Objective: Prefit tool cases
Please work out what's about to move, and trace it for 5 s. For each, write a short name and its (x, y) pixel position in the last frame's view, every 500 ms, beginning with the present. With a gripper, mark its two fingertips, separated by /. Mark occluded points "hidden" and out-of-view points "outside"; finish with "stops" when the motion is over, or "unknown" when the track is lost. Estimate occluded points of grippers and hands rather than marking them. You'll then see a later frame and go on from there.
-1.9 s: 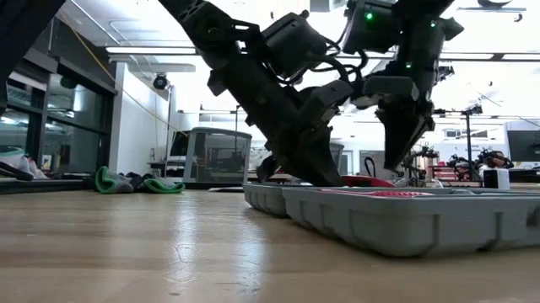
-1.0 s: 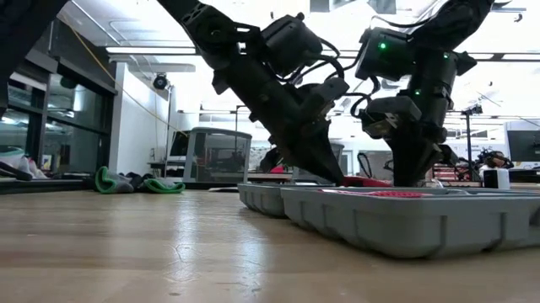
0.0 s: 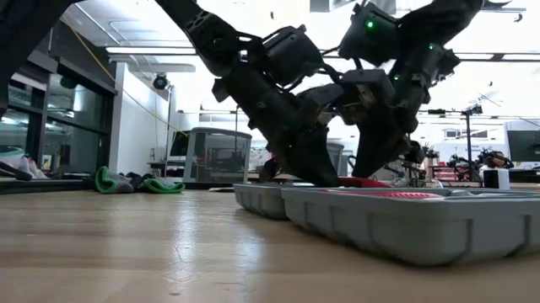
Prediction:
red tape measure: (364, 186) (364, 185) (363, 186) (361, 186) (363, 185) (369, 185) stops
robot's left gripper: (338, 194)/(338, 194) (297, 173)/(297, 173) (298, 179)/(298, 179) (330, 184)/(330, 184) (337, 190)/(337, 190) (351, 177)/(351, 177) (349, 187)/(349, 187) (348, 188)/(348, 188) (346, 190)/(346, 190) (304, 174)/(304, 174) (265, 134)/(265, 134)
robot's right gripper: (361, 184)/(361, 184) (377, 198)/(377, 198) (371, 200)/(371, 200) (371, 199)/(371, 199) (372, 181)/(372, 181) (390, 185)/(390, 185) (392, 180)/(392, 180) (369, 167)/(369, 167) (380, 191)/(380, 191) (387, 201)/(387, 201) (310, 98)/(310, 98)

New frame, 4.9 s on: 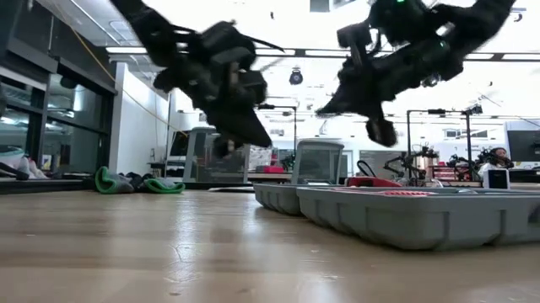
red tape measure: (373, 185) (373, 185) (363, 183) (353, 181) (349, 180) (349, 180) (349, 180) (346, 179) (344, 170) (361, 176) (373, 182)
robot's left gripper: (271, 147)/(271, 147) (255, 118)/(255, 118) (245, 129)/(245, 129) (260, 136)/(260, 136) (321, 158)/(321, 158) (314, 163)/(314, 163) (328, 163)/(328, 163) (322, 180)/(322, 180) (325, 174)/(325, 174) (345, 177)/(345, 177) (348, 173)/(348, 173)
robot's right gripper: (323, 124)/(323, 124) (322, 76)/(322, 76) (330, 159)/(330, 159) (324, 114)/(324, 114) (384, 159)/(384, 159) (385, 180)/(385, 180) (375, 171)/(375, 171) (367, 183)/(367, 183) (364, 161)/(364, 161) (384, 164)/(384, 164) (402, 162)/(402, 162)

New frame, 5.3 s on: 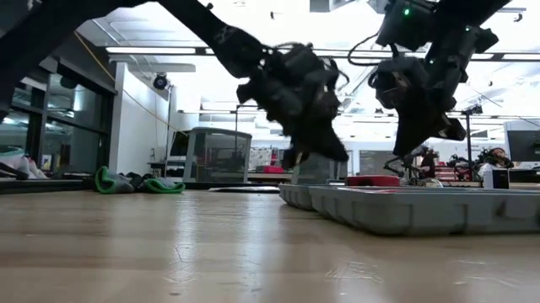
robot's left gripper: (346, 161)/(346, 161) (339, 175)/(339, 175) (347, 176)/(347, 176) (339, 164)/(339, 164) (346, 178)/(346, 178) (353, 185)/(353, 185) (359, 181)/(359, 181) (360, 189)/(360, 189) (330, 184)/(330, 184) (346, 162)/(346, 162) (305, 146)/(305, 146)
robot's right gripper: (399, 158)/(399, 158) (403, 165)/(403, 165) (393, 181)/(393, 181) (395, 180)/(395, 180) (402, 184)/(402, 184) (389, 186)/(389, 186) (385, 171)/(385, 171) (381, 168)/(381, 168) (376, 188)/(376, 188) (370, 170)/(370, 170) (307, 126)/(307, 126)

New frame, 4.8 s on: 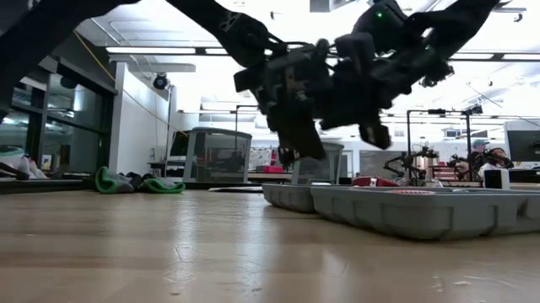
robot's left gripper: (322, 158)/(322, 158) (275, 137)/(275, 137) (269, 144)/(269, 144) (267, 149)/(267, 149) (262, 154)/(262, 154) (262, 157)/(262, 157) (263, 158)/(263, 158) (262, 159)/(262, 159) (261, 159)/(261, 159) (259, 162)/(259, 162) (260, 164)/(260, 164)
robot's right gripper: (327, 132)/(327, 132) (287, 111)/(287, 111) (298, 113)/(298, 113) (289, 142)/(289, 142) (295, 139)/(295, 139) (292, 113)/(292, 113) (311, 133)/(311, 133) (311, 135)/(311, 135) (313, 152)/(313, 152) (313, 103)/(313, 103) (316, 102)/(316, 102)

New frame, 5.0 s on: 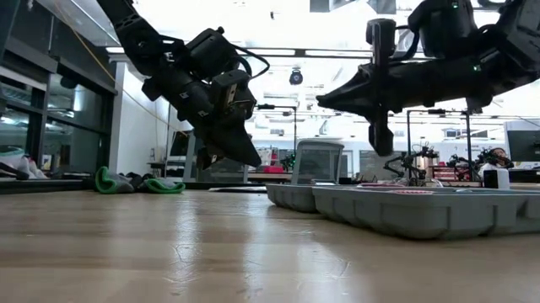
gray plastic tool case: (412, 210) (412, 210) (412, 210) (411, 210) (410, 210) (389, 209) (368, 208) (348, 207) (338, 205) (329, 204) (320, 202)
red tape measure: (378, 190) (378, 191) (378, 191) (376, 191) (375, 190) (358, 190) (341, 189) (325, 189) (323, 188) stops
robot's left gripper: (260, 164)/(260, 164) (260, 164)/(260, 164) (260, 164)/(260, 164) (260, 163)/(260, 163) (238, 178)/(238, 178) (272, 189)/(272, 189) (267, 193)/(267, 193) (264, 186)/(264, 186) (273, 165)/(273, 165) (259, 188)/(259, 188) (265, 174)/(265, 174)
robot's right gripper: (316, 102)/(316, 102) (320, 147)/(320, 147) (322, 148)/(322, 148) (314, 109)/(314, 109) (403, 153)/(403, 153) (449, 194)/(449, 194) (395, 199)/(395, 199) (410, 160)/(410, 160) (435, 156)/(435, 156) (402, 164)/(402, 164) (403, 168)/(403, 168)

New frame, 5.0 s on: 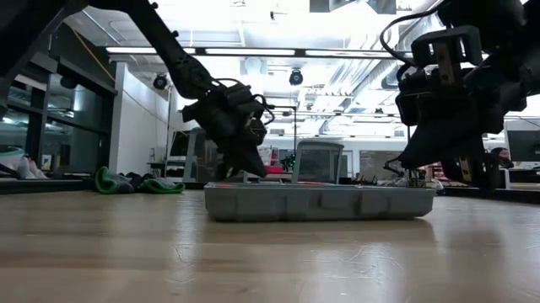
gray plastic tool case: (320, 202) (328, 203) (332, 204) (332, 204) (332, 204) (332, 204) (332, 204) (329, 197) (326, 189) (324, 182) (323, 173)
red tape measure: (320, 188) (323, 188) (324, 188) (324, 188) (324, 188) (324, 188) (324, 188) (327, 174) (330, 161) (334, 148) (340, 136)
robot's left gripper: (265, 174)/(265, 174) (274, 179)/(274, 179) (278, 170)/(278, 170) (287, 146)/(287, 146) (293, 130)/(294, 127) (276, 176)/(283, 154) (270, 192)/(276, 170) (274, 185)/(275, 181) (276, 160)/(276, 160) (287, 128)/(287, 128) (293, 98)/(293, 98)
robot's right gripper: (403, 168)/(403, 168) (402, 168)/(402, 168) (405, 173)/(405, 173) (402, 173)/(402, 173) (393, 172)/(393, 172) (393, 173)/(393, 173) (397, 178)/(397, 178) (398, 180)/(398, 180) (390, 179)/(390, 179) (375, 145)/(375, 145) (422, 137)/(422, 137)

